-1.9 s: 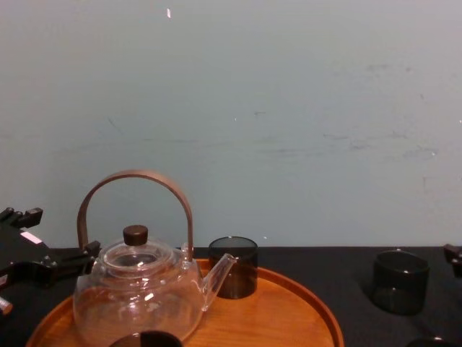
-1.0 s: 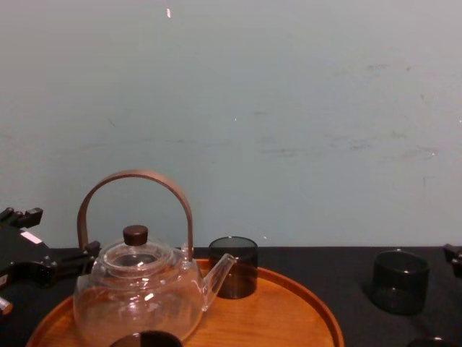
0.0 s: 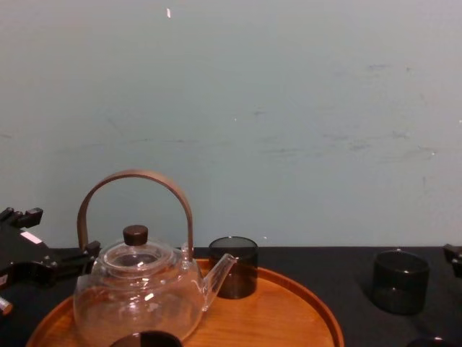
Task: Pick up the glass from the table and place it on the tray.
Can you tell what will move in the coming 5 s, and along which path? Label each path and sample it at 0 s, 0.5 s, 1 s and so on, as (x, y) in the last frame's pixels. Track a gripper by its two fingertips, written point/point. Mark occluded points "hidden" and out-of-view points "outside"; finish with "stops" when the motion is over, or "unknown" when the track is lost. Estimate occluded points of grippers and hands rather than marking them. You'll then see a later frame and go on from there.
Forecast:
smoky gray glass: (435, 344) (435, 344) (435, 344) (435, 344) (435, 344) (435, 344) (435, 344) (435, 344) (433, 344) (427, 344) (424, 344)

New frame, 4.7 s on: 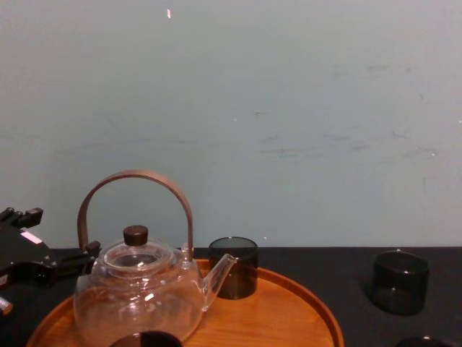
smoky gray glass: (425, 344) (424, 344) (409, 339) (373, 326) (337, 313) (298, 309) (256, 316) (248, 330) (244, 334) (241, 339) (242, 342)
right gripper: outside outside outside outside outside (264, 322)/(315, 277) (220, 335)/(274, 286) (215, 346)/(265, 307) (211, 346)/(261, 315) (206, 346)/(260, 320) (205, 346)/(265, 320)

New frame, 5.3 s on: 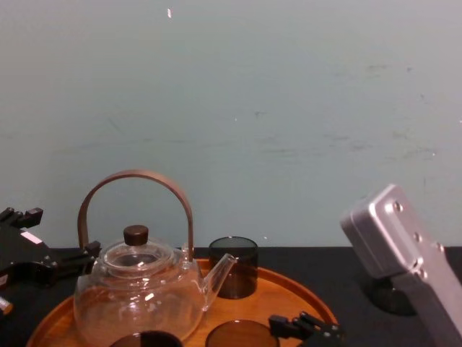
smoky gray glass: (400, 282) (400, 282) (400, 282) (400, 282) (400, 282) (400, 282) (400, 282) (400, 282) (400, 282) (404, 280) (411, 278)
right gripper: (214, 346)/(273, 325) (260, 346)/(315, 343) (396, 344)/(444, 307) (429, 300)/(457, 271) (427, 282)/(461, 258) (410, 283)/(457, 258) (402, 280)/(445, 253) (386, 271)/(432, 249) (376, 266)/(424, 246) (382, 263)/(417, 248) (391, 258)/(408, 251)

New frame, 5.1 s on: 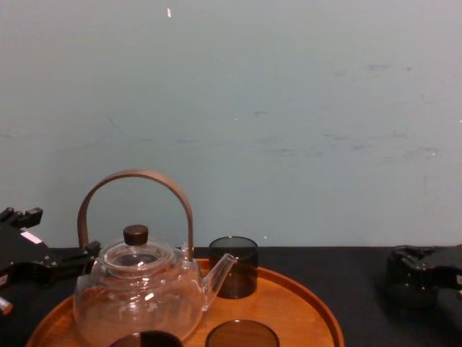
right gripper: (393, 257)/(406, 252) (393, 259)/(408, 252) (381, 264)/(419, 247) (409, 259)/(455, 242) (412, 267)/(460, 253) (406, 275)/(454, 264) (402, 277)/(450, 265) (396, 274)/(442, 264) (390, 272)/(435, 262) (388, 270)/(431, 261) (389, 270)/(431, 261)

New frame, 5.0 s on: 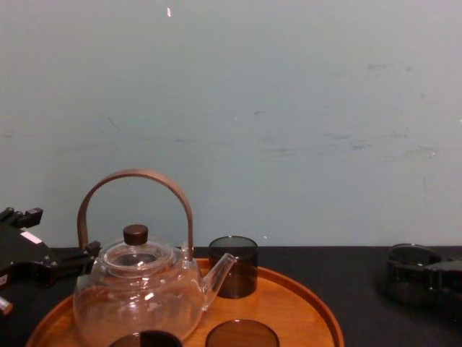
smoky gray glass: (414, 275) (414, 265) (394, 251) (353, 248) (313, 255) (295, 266) (287, 276) (283, 286) (281, 291) (280, 298) (280, 298)
right gripper: (389, 270)/(431, 261) (389, 261)/(431, 252) (369, 247)/(412, 237) (332, 245)/(371, 233) (296, 255)/(330, 238) (278, 266)/(311, 249) (270, 276)/(304, 259) (266, 284)/(299, 268) (263, 289)/(297, 272) (255, 286)/(304, 270) (258, 291)/(309, 275)

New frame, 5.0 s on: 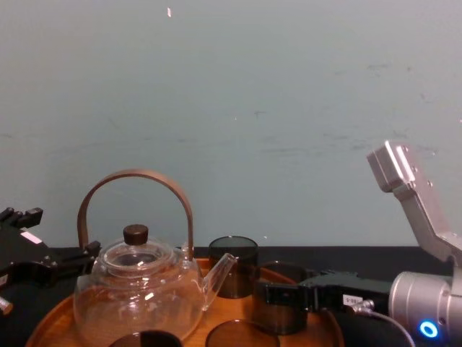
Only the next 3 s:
right gripper: (258, 291)/(309, 275) (275, 305)/(324, 288) (318, 297)/(366, 284) (378, 270)/(428, 254) (408, 258)/(455, 240) (419, 256)/(458, 238) (430, 254)/(461, 235)

